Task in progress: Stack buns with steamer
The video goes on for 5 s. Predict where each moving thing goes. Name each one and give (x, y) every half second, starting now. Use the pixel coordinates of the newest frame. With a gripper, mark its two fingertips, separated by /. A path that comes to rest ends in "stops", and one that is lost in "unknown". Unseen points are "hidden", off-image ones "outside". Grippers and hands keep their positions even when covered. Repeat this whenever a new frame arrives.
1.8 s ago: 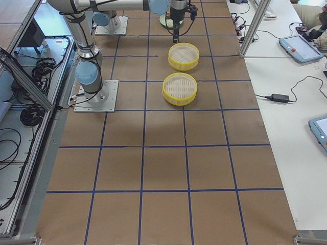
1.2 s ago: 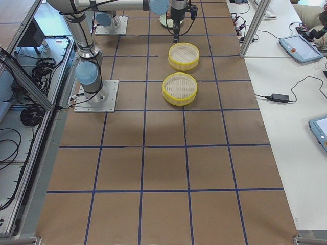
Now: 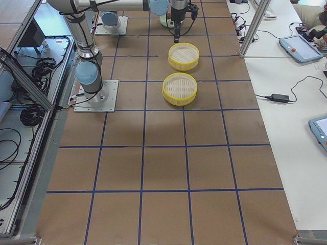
white bun: (171, 22) (171, 22) (171, 22) hidden (182, 45) (184, 49) hidden hidden hidden hidden (184, 58)
robot's left gripper: (172, 18)/(171, 23) (172, 21)/(171, 24) (175, 18)/(175, 18) (185, 19)/(185, 19) (183, 42)/(184, 43) (182, 49)/(184, 51) (184, 38)/(187, 43) (186, 19)/(188, 24) (185, 10)/(186, 15) (184, 8)/(184, 14) (183, 8)/(184, 14)
robot's right gripper: (176, 32)/(176, 42) (176, 32)/(176, 42) (176, 32)/(176, 42) (176, 32)/(176, 42) (176, 32)/(176, 42) (176, 32)/(177, 42) (177, 34)/(177, 44) (176, 55)/(176, 65) (178, 86)/(178, 98) (180, 97)/(181, 110) (182, 96)/(183, 108)

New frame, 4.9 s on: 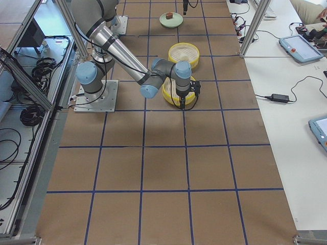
yellow steamer basket: (180, 89) (180, 89) (180, 89) (180, 89) (181, 87) (182, 81) (183, 75) (187, 55) (186, 53) (185, 52) (184, 51)
brown bun: (169, 16) (169, 16) (169, 16) (169, 16) (170, 15) (173, 13) (176, 10) (180, 12) hidden hidden hidden
robot's left gripper: (183, 8)/(184, 14) (178, 8)/(178, 14) (171, 11)/(171, 17) (168, 12)/(168, 17) (168, 14)/(168, 17) (169, 14)/(170, 15) (175, 10)/(175, 10) (179, 11)/(179, 12) stops
robot's right gripper: (183, 96)/(183, 108) (182, 96)/(182, 107) (182, 96)/(182, 107) (182, 98)/(182, 106) (182, 102)/(182, 103) (183, 101)/(184, 102) (185, 86)/(185, 87) (188, 65)/(188, 66) (187, 57)/(187, 58) (185, 58)/(185, 58) (183, 58)/(183, 59)

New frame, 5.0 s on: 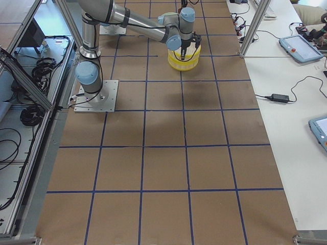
robot's left gripper: (181, 10)/(182, 11) (182, 10)/(182, 11) (182, 14)/(182, 14) (181, 23)/(181, 24) (178, 36)/(178, 36) (180, 39)/(181, 41) (180, 35)/(183, 41) (181, 34)/(183, 40) (182, 9)/(183, 15) outside outside
robot's right gripper: (183, 58)/(183, 59) (182, 58)/(182, 60) (183, 55)/(182, 61) (179, 48)/(177, 59) (177, 33)/(177, 44) (180, 31)/(180, 41) stops

